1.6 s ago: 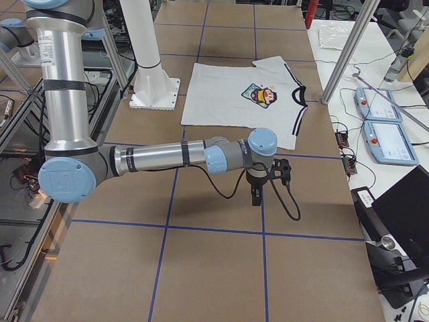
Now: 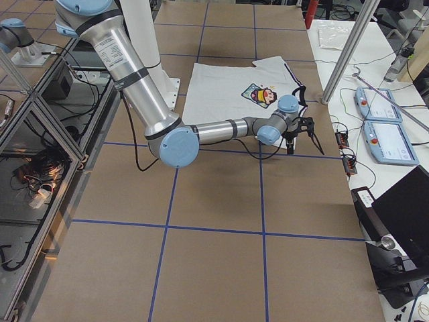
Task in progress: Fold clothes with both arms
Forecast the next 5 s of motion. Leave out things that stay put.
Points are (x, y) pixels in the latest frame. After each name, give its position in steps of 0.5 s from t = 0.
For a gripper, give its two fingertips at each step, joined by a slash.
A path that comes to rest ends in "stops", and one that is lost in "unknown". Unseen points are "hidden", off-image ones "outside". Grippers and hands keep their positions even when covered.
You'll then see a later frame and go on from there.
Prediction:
robot's right gripper: (289, 139)/(290, 153) (293, 139)/(293, 153) (297, 141)/(296, 153) (295, 144)/(294, 153) (294, 148)/(294, 152) (295, 141)/(295, 141) (287, 117)/(287, 117) (287, 109)/(287, 109) (291, 112)/(291, 112) (291, 111)/(291, 111) (291, 92)/(288, 102)

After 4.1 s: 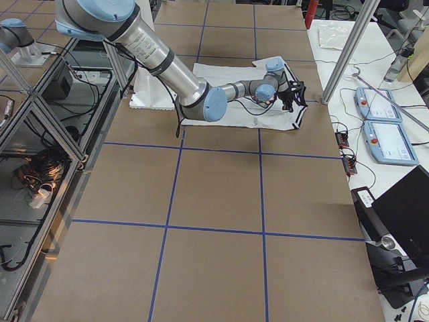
robot's left gripper: outside outside outside/(254, 1) (260, 14)/(259, 17) (267, 33)/(268, 36) (274, 47)/(276, 51) (277, 54)/(279, 58) (277, 56)/(278, 60) (277, 58)/(277, 60) (279, 58)/(279, 59) (278, 64)/(279, 64)
robot's right gripper: (291, 112)/(291, 112) (292, 109)/(291, 111) (290, 88)/(285, 99) (275, 92)/(272, 105) (265, 99)/(262, 115) (261, 103)/(259, 119) stops

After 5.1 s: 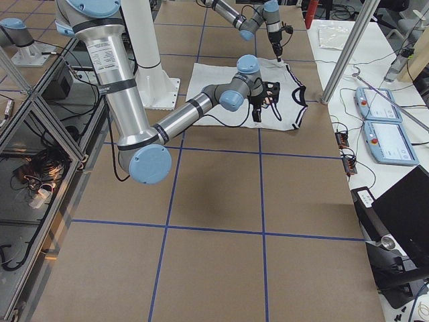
robot's left gripper: (278, 67)/(278, 67) (281, 75)/(281, 75) (284, 75)/(284, 75) (270, 64)/(274, 66) (254, 51)/(257, 50) (249, 47)/(252, 47) (248, 47)/(251, 46) (247, 46)/(249, 45) stops
robot's right gripper: (262, 106)/(259, 122) (262, 107)/(260, 123) (262, 107)/(260, 122) (255, 105)/(251, 121) (225, 105)/(217, 118) (204, 108)/(193, 118) (194, 115)/(182, 124) (188, 117)/(176, 125) (186, 119)/(174, 126) (184, 121)/(176, 126) (184, 122)/(178, 126)

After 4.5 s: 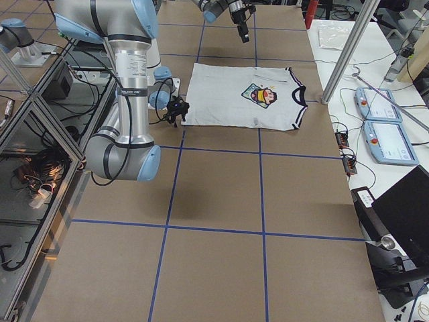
robot's left gripper: (245, 44)/(248, 43) (245, 44)/(247, 43) (244, 43)/(247, 43) (239, 44)/(243, 42) (221, 47)/(225, 46) (205, 55)/(210, 58) (198, 60)/(203, 64) (195, 63)/(199, 67) (195, 64)/(198, 67) stops
robot's right gripper: (184, 121)/(176, 126) (184, 122)/(179, 126) (183, 123)/(183, 123) (184, 119)/(184, 119) (184, 116)/(184, 116) (185, 114)/(185, 114) stops

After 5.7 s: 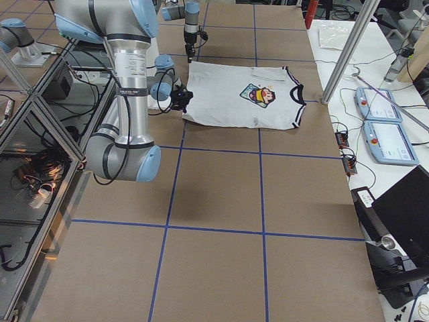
white printed T-shirt: (241, 96) (239, 96) (238, 96) (243, 97) (249, 98) (255, 99) (258, 99) (260, 99) stops
robot's left gripper: (190, 64)/(190, 64) (187, 62)/(187, 62) (187, 62)/(187, 62) (200, 57)/(200, 57) (230, 55)/(230, 55) (254, 56)/(254, 56) (267, 60)/(267, 60) (273, 62)/(274, 62) (276, 64)/(276, 64) (278, 62)/(279, 63) (281, 57)/(283, 59)
robot's right gripper: (185, 112)/(185, 112) (176, 116)/(176, 116) (170, 118)/(170, 118) (185, 113)/(185, 113) (215, 112)/(214, 112) (250, 114)/(250, 114) (270, 116)/(270, 116) (280, 122)/(280, 122) (284, 125)/(284, 125) (287, 122)/(287, 122) (291, 117)/(290, 119)

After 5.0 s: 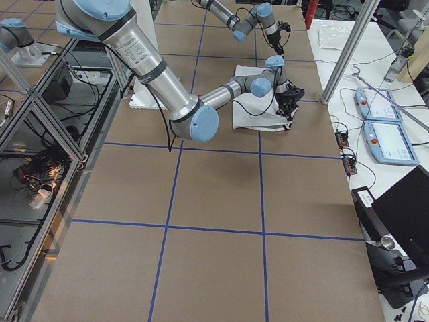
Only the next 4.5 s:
white printed T-shirt: (263, 98) (263, 98) (263, 98) (263, 98) (263, 98) (263, 98) (257, 100) (249, 102) (238, 104) (222, 107)
robot's left gripper: (281, 57)/(283, 59) (281, 55)/(284, 58) (281, 55)/(284, 58) (281, 55)/(283, 58) (281, 55)/(283, 58) (280, 55)/(283, 58) (280, 55)/(283, 58) (279, 55)/(281, 58) (266, 56)/(268, 58) (246, 58)/(249, 59)
robot's right gripper: (291, 118)/(290, 119) (283, 110)/(277, 116) (255, 115)/(247, 122) (244, 120)/(236, 127) (240, 121)/(231, 128) (238, 122)/(231, 128) (235, 123)/(235, 123) (218, 115)/(218, 115) (179, 108)/(179, 108) (169, 105)/(163, 109)

